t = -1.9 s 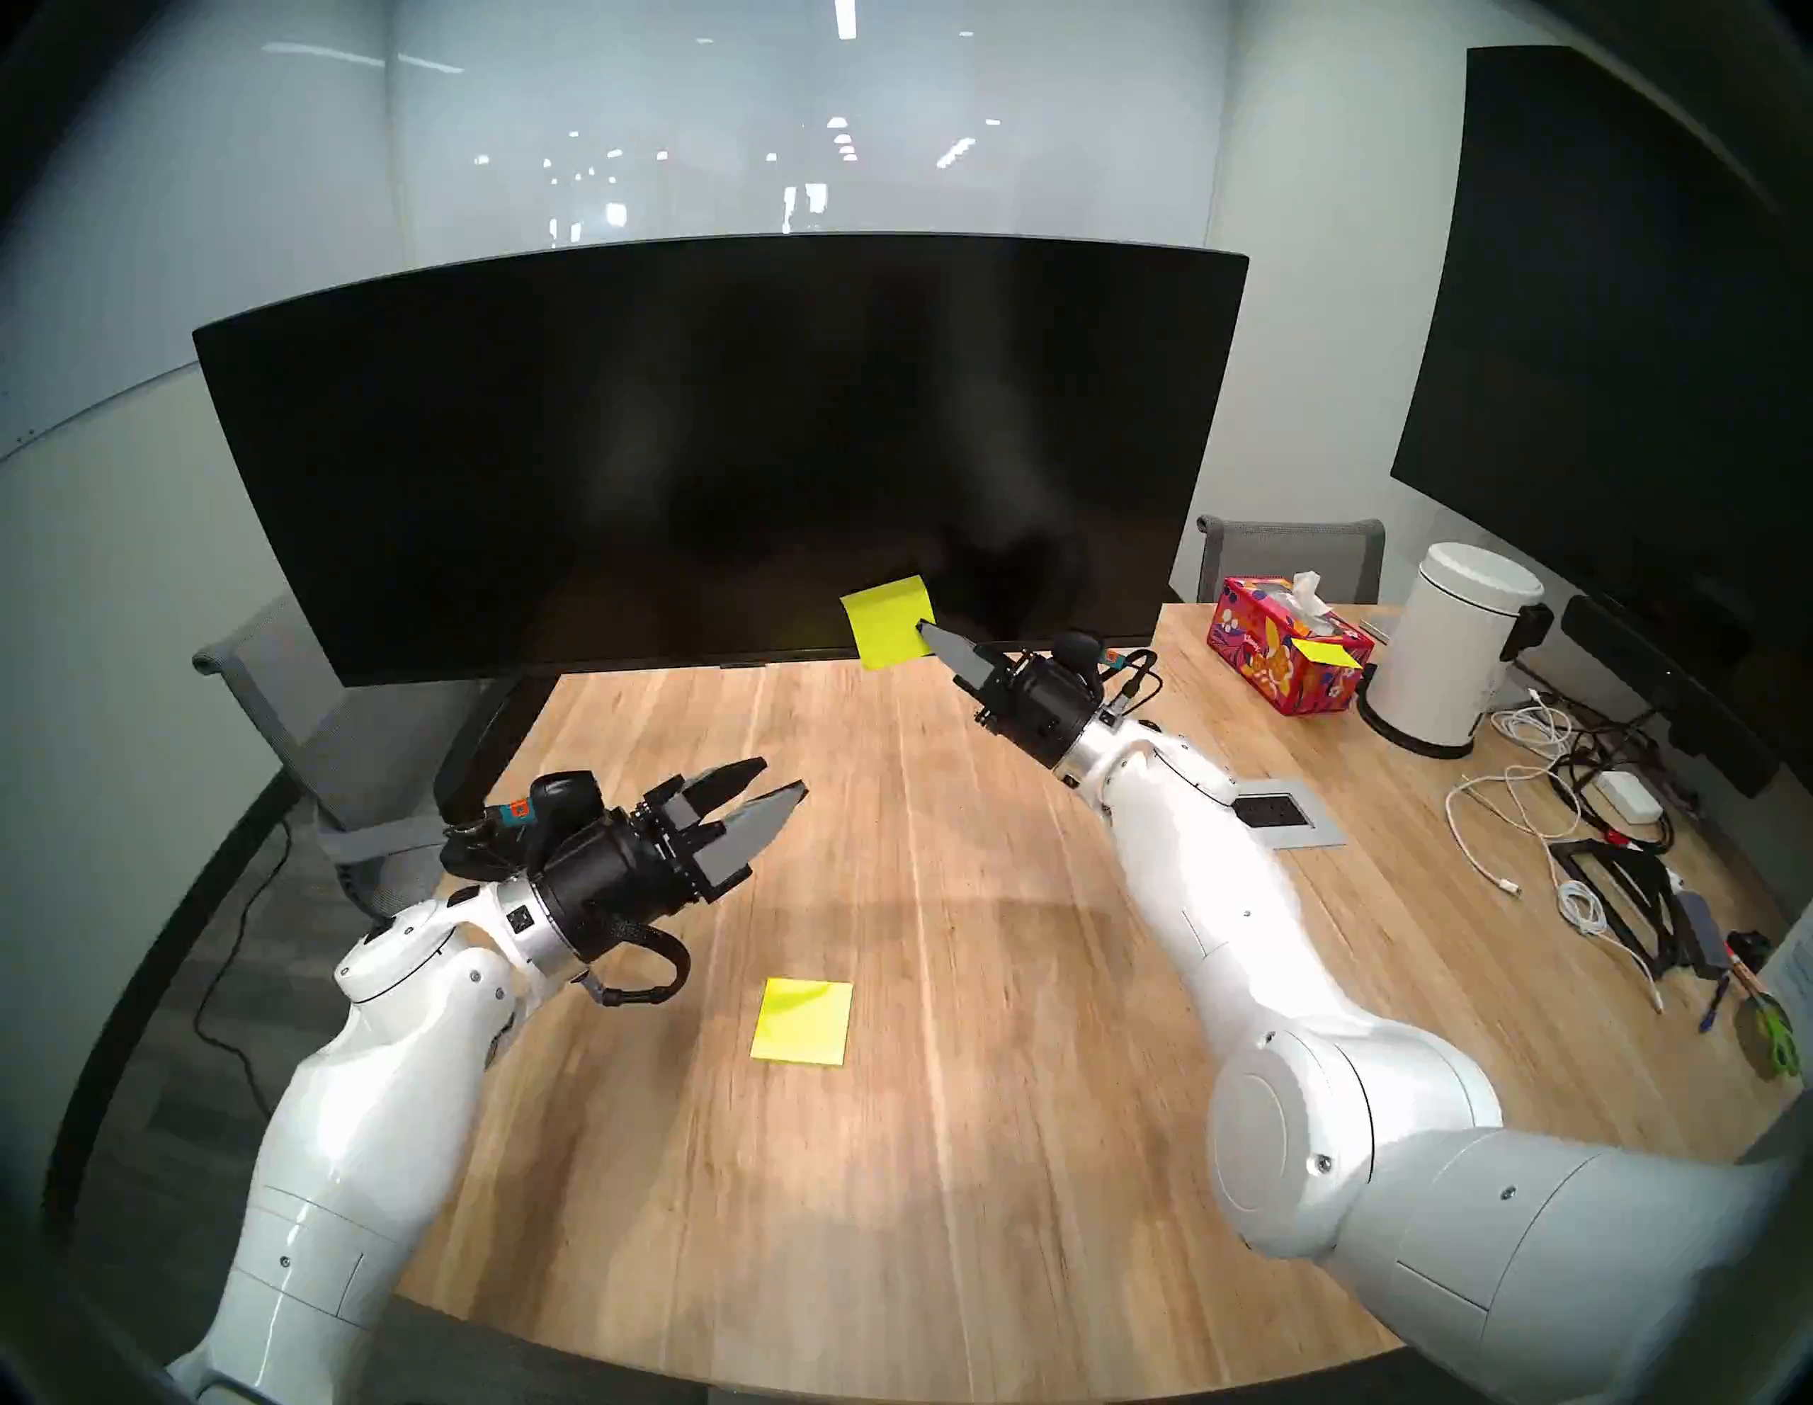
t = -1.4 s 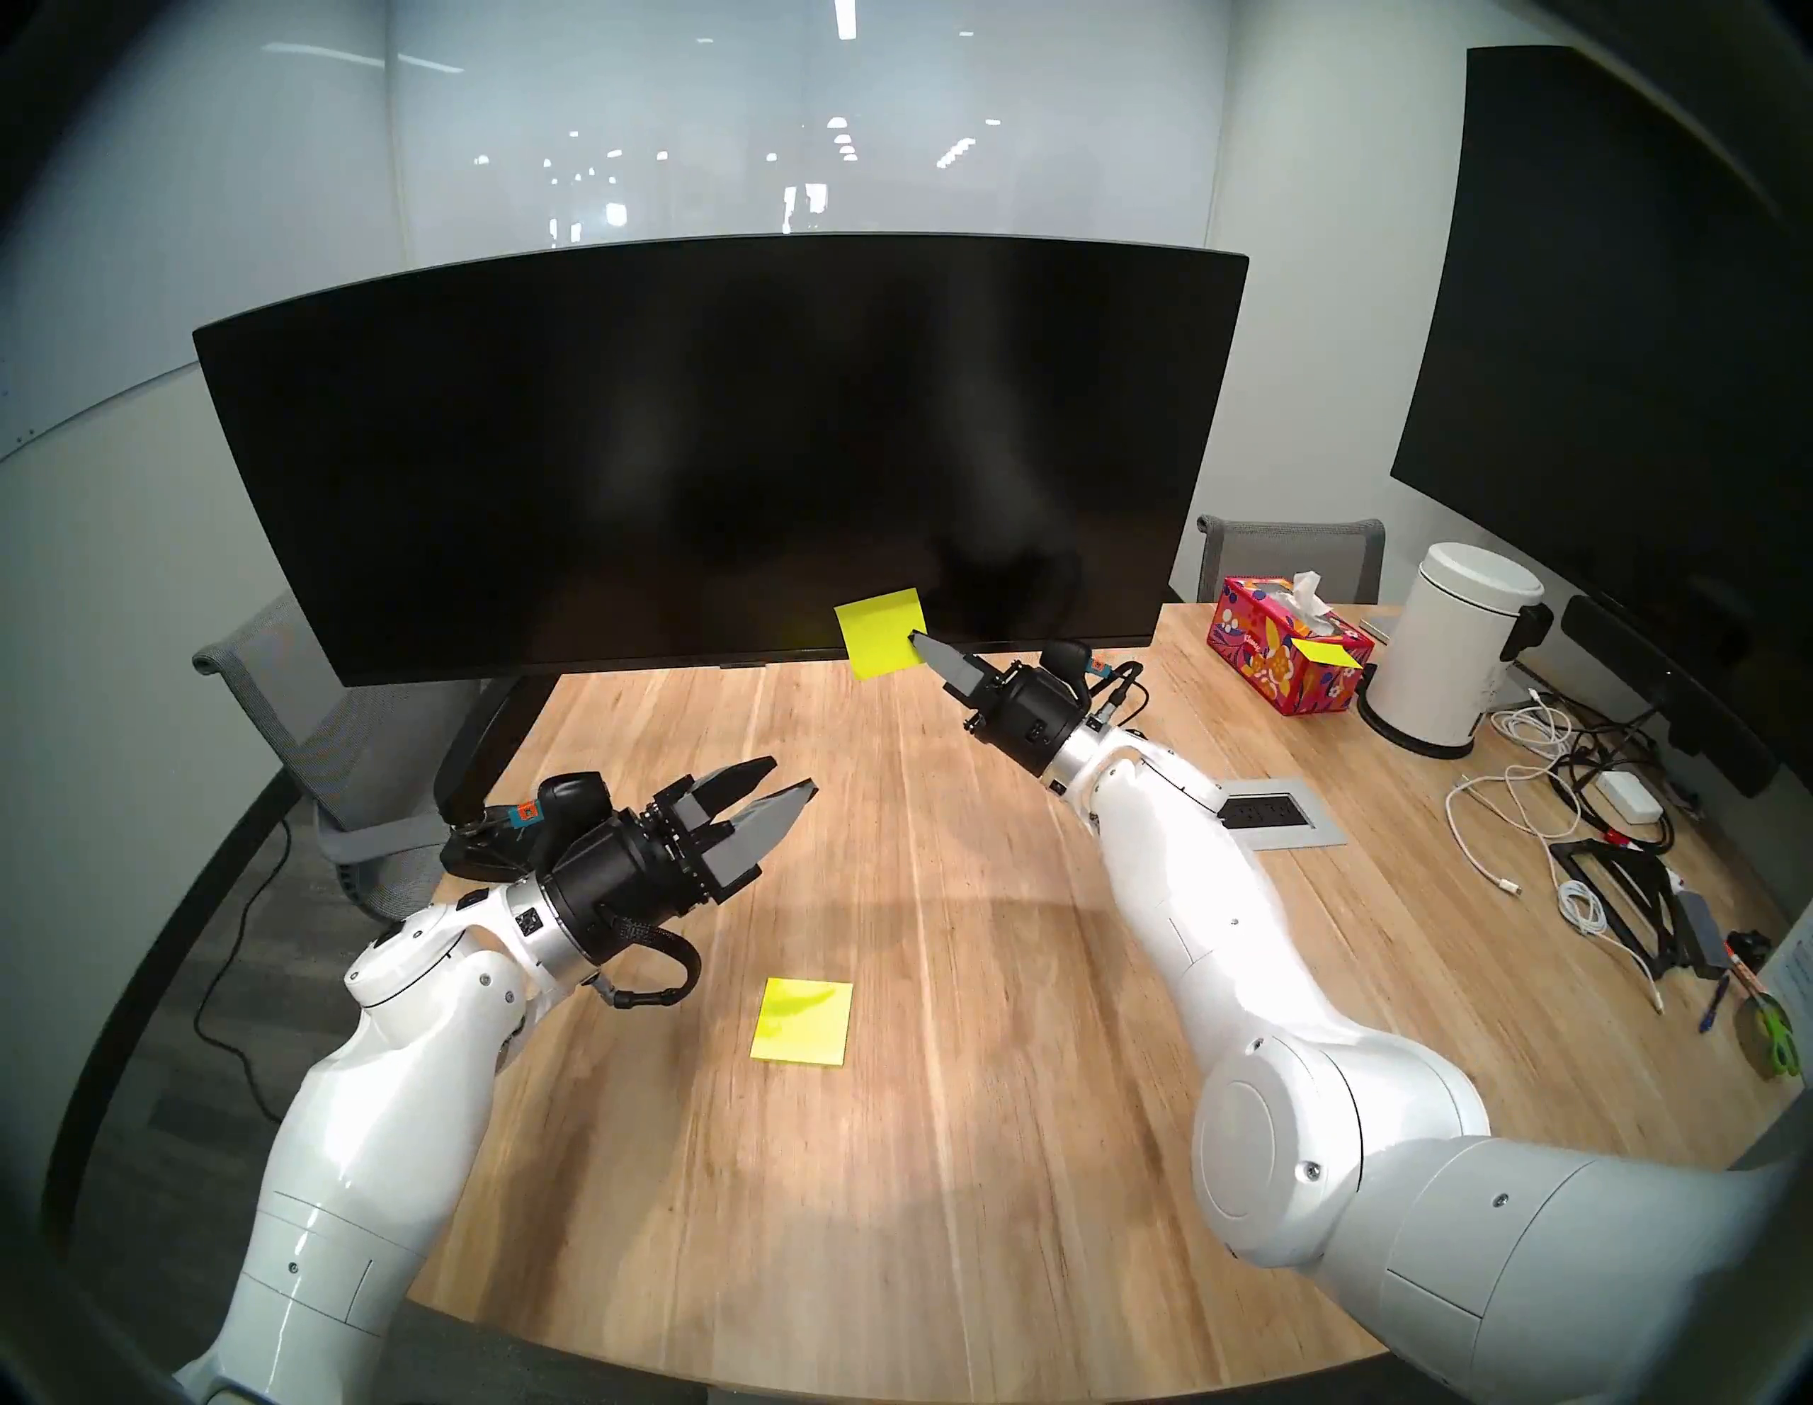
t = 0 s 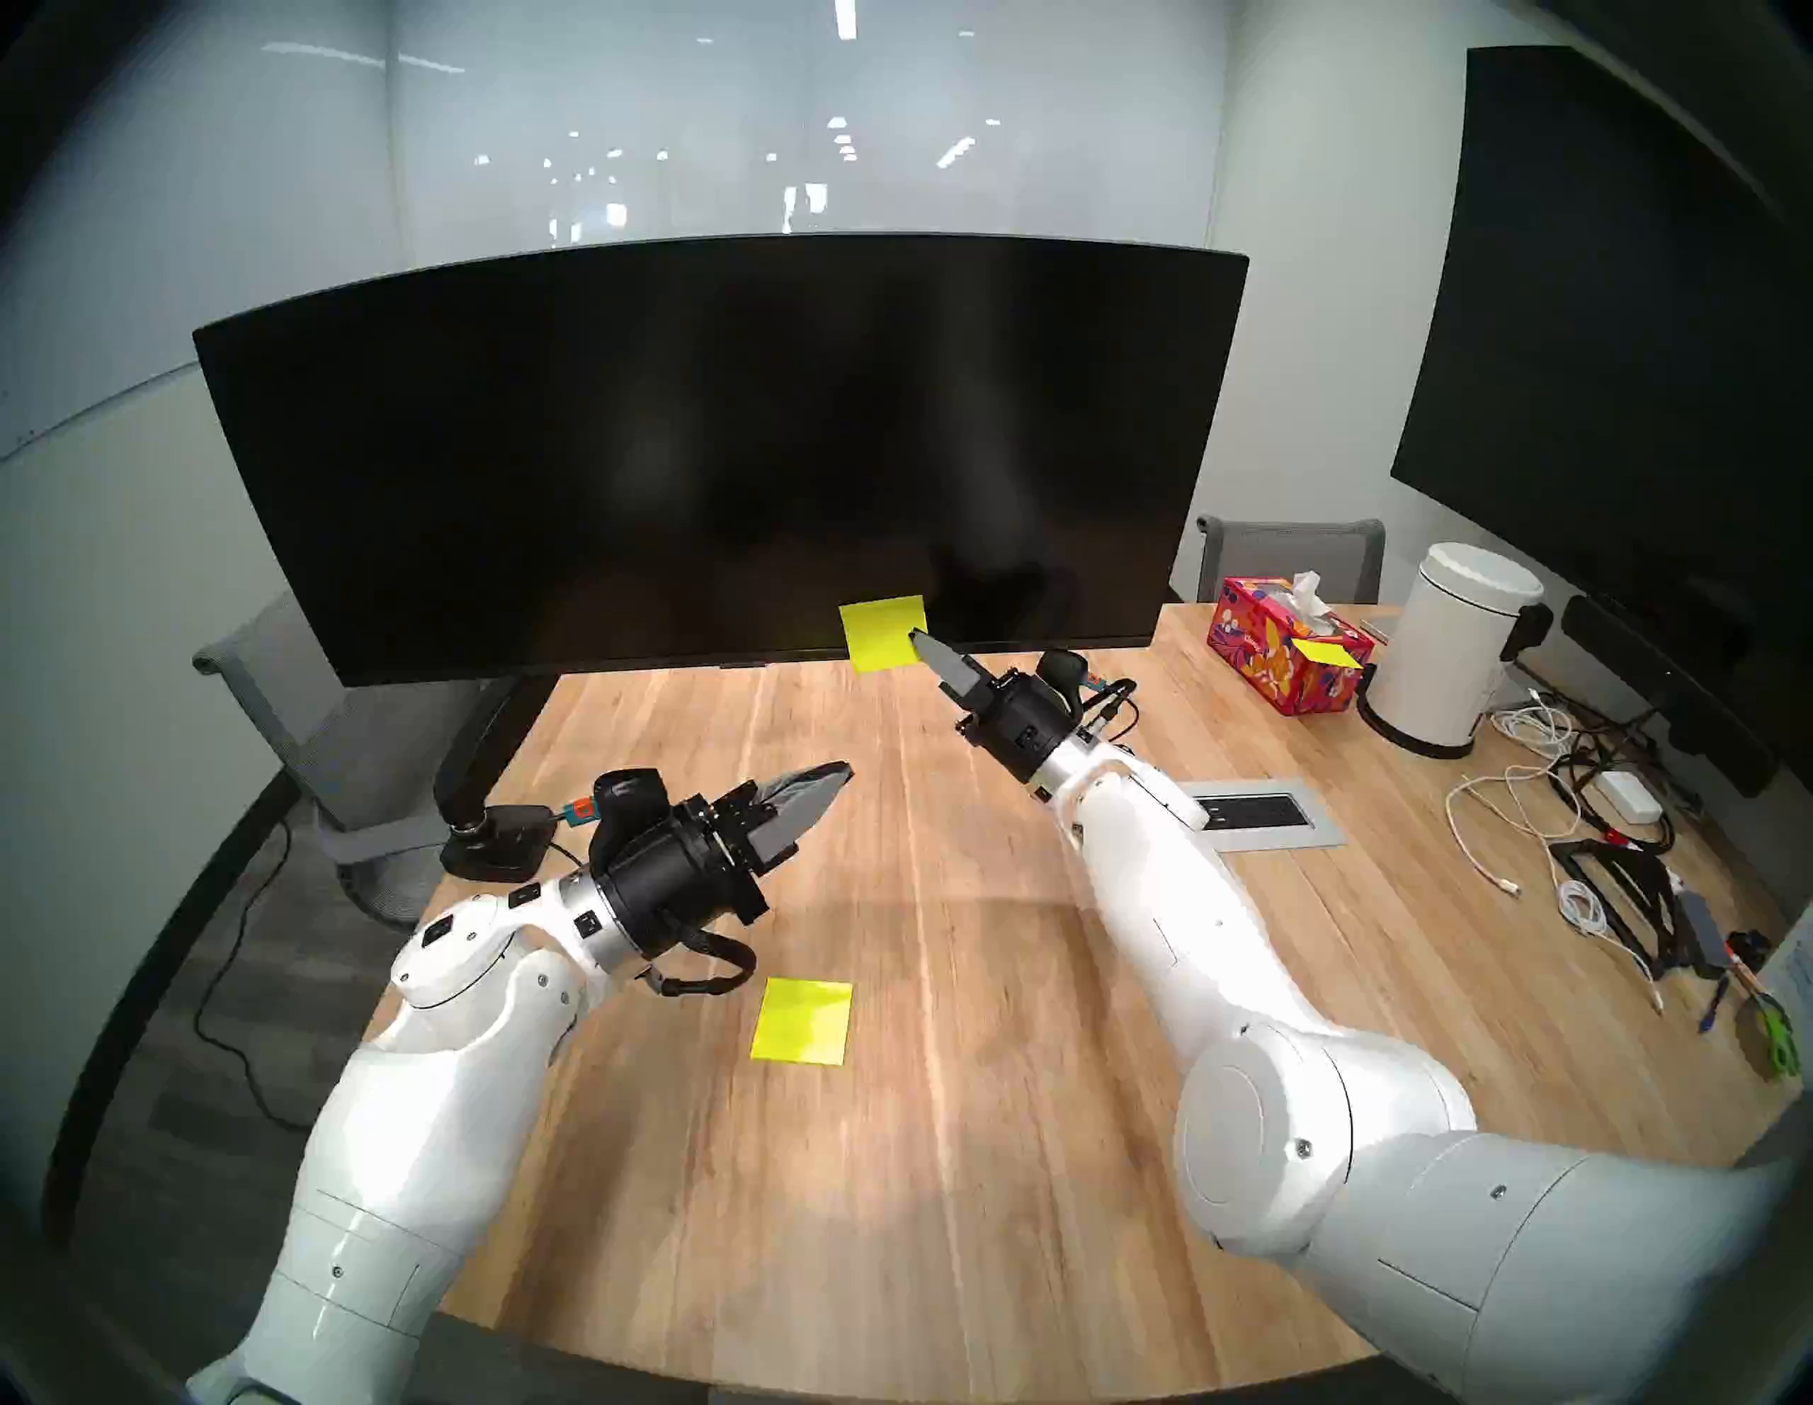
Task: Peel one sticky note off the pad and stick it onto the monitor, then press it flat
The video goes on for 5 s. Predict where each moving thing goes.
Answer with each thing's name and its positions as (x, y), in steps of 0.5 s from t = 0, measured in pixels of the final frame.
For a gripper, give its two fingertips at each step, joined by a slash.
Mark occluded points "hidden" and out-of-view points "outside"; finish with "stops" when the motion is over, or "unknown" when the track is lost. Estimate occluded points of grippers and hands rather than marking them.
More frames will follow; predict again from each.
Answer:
robot's left gripper: (846, 764)/(849, 765) (876, 738)/(878, 739) (888, 711)/(890, 712) (887, 698)/(890, 699) (891, 697)/(893, 698) (887, 665)/(889, 666) (887, 639)/(889, 640) (877, 633)/(879, 634) (872, 623)/(874, 624) stops

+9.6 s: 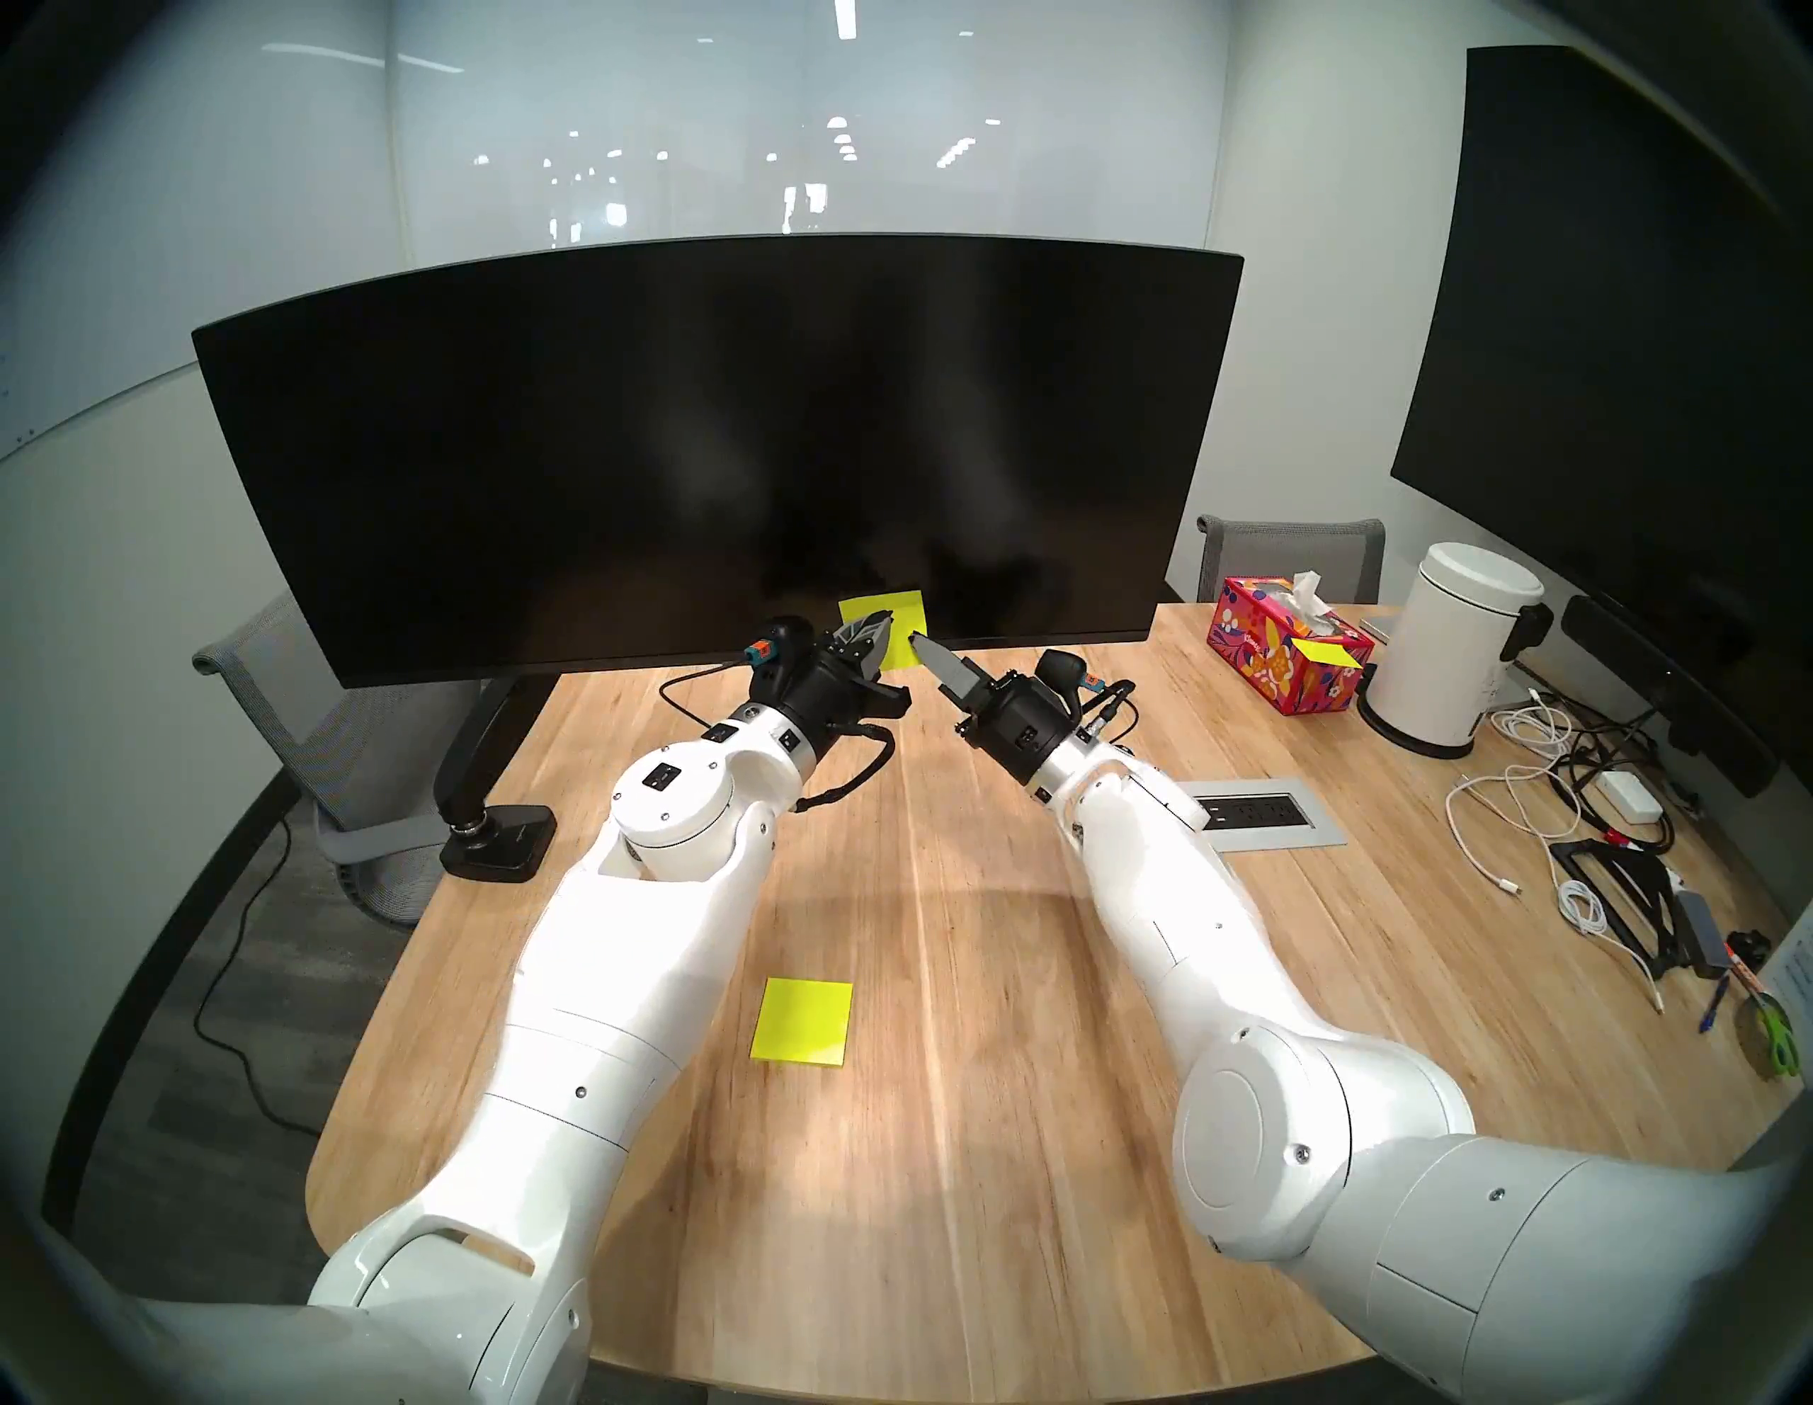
robot's left gripper: (888, 609)/(891, 610) (883, 603)/(886, 604) (890, 590)/(892, 591) (884, 583)/(887, 583) (867, 558)/(869, 558) (856, 609)/(859, 609) (856, 629)/(859, 629) (859, 622)/(862, 622) (853, 617)/(856, 616) (812, 635)/(814, 635) (758, 681)/(760, 681)
robot's right gripper: (909, 637)/(908, 637) (909, 638)/(908, 637) (909, 637)/(908, 637) (909, 637)/(908, 637) (908, 638)/(908, 637) (909, 637)/(908, 637) (904, 638)/(902, 637) (909, 642)/(887, 634) (919, 642)/(894, 629) (938, 653)/(912, 638) (941, 657)/(912, 644)

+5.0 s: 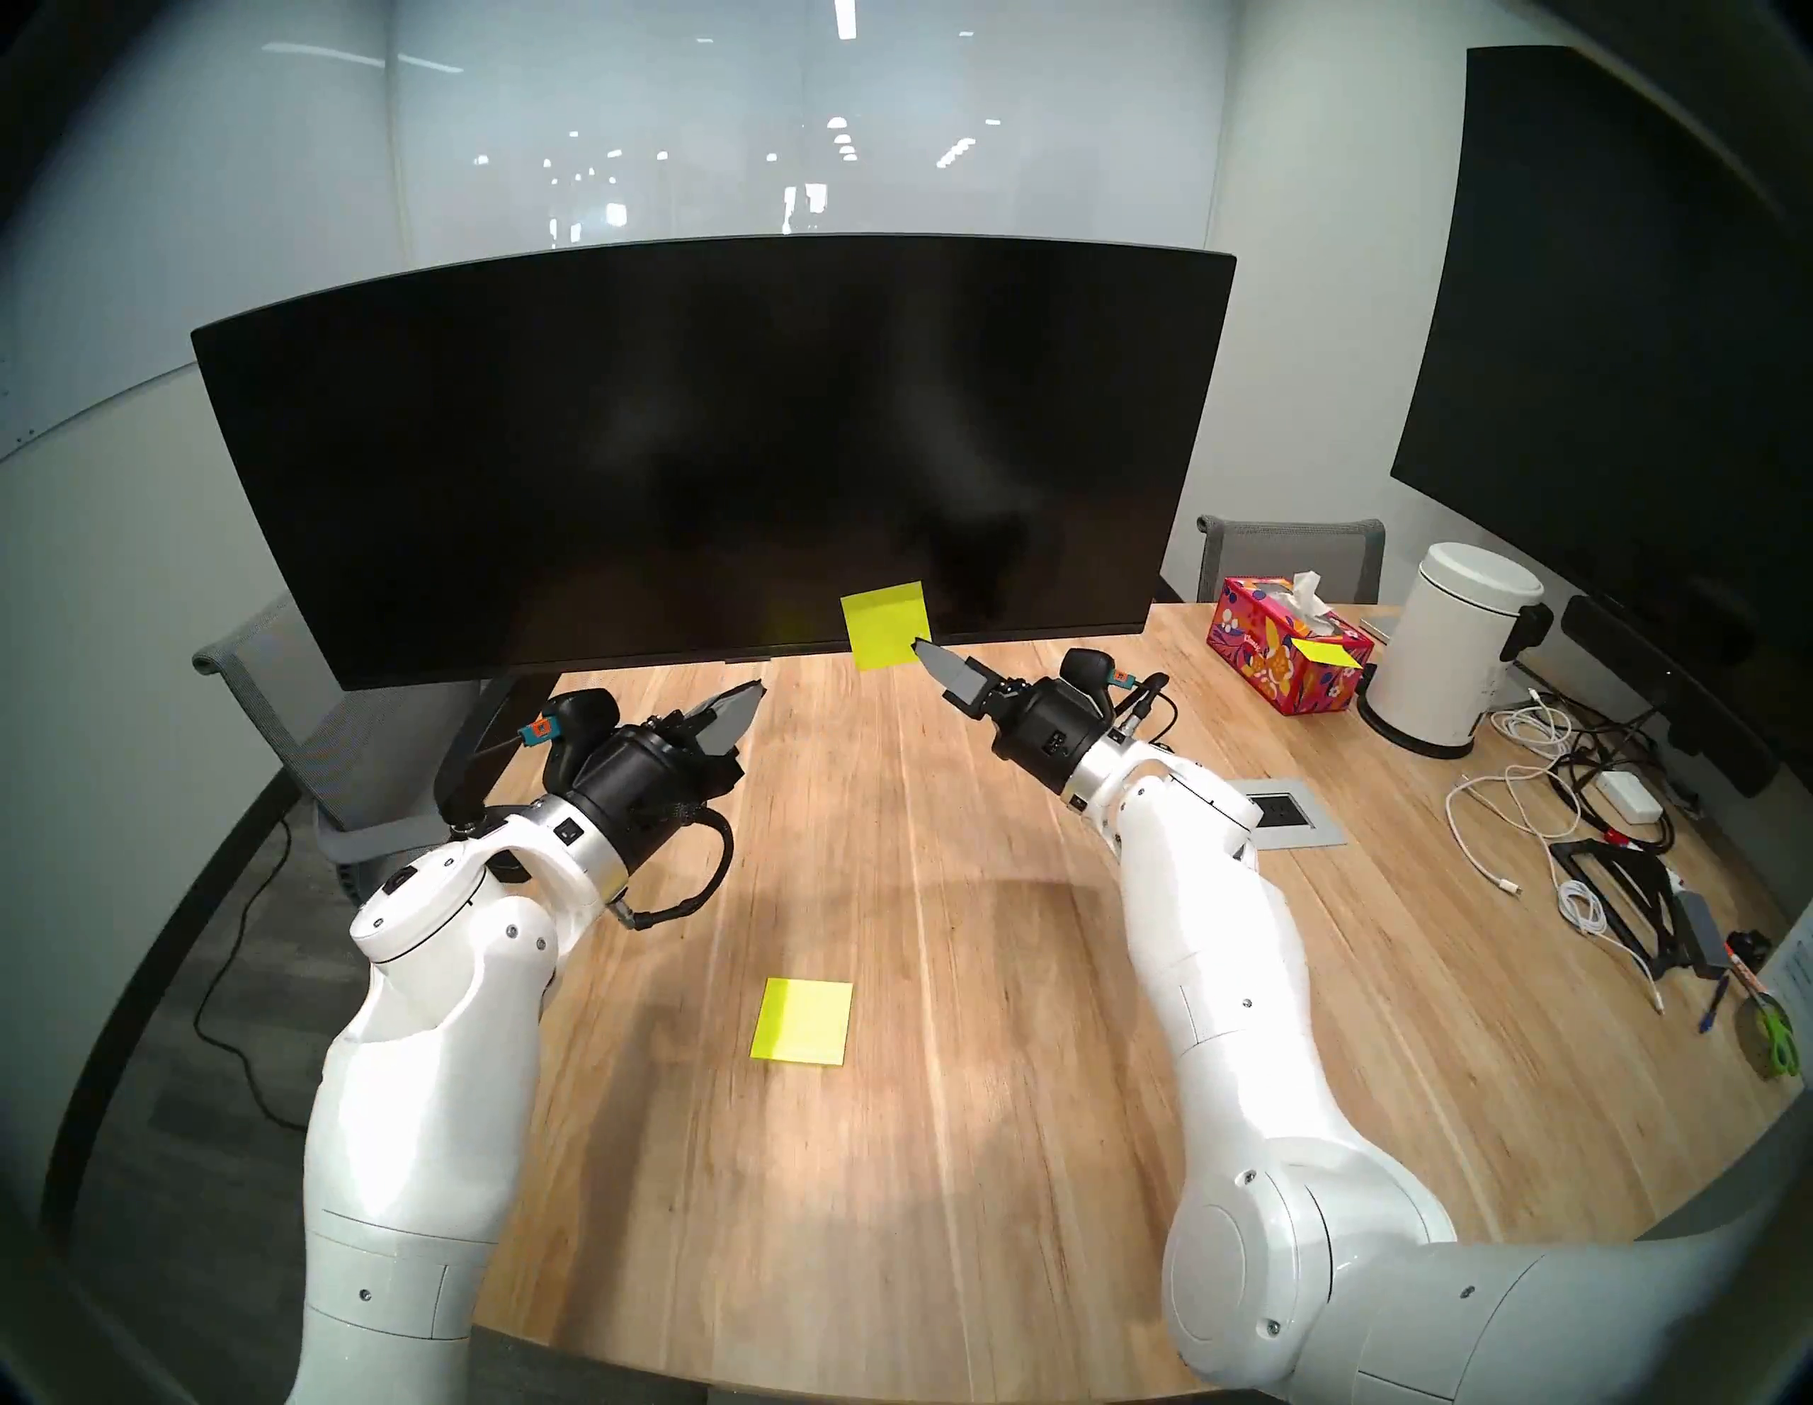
robot's left gripper: (758, 681)/(760, 681) (744, 714)/(746, 713) (698, 693)/(700, 693) (664, 698)/(666, 698) (679, 761)/(681, 761) (676, 787)/(679, 787) (668, 810)/(670, 811) stops
robot's right gripper: (941, 657)/(912, 644) (965, 679)/(934, 674) (962, 740)/(926, 755) (976, 803)/(940, 846) (1050, 803)/(1005, 849) (1074, 788)/(1022, 832) (1058, 799)/(1006, 848) stops

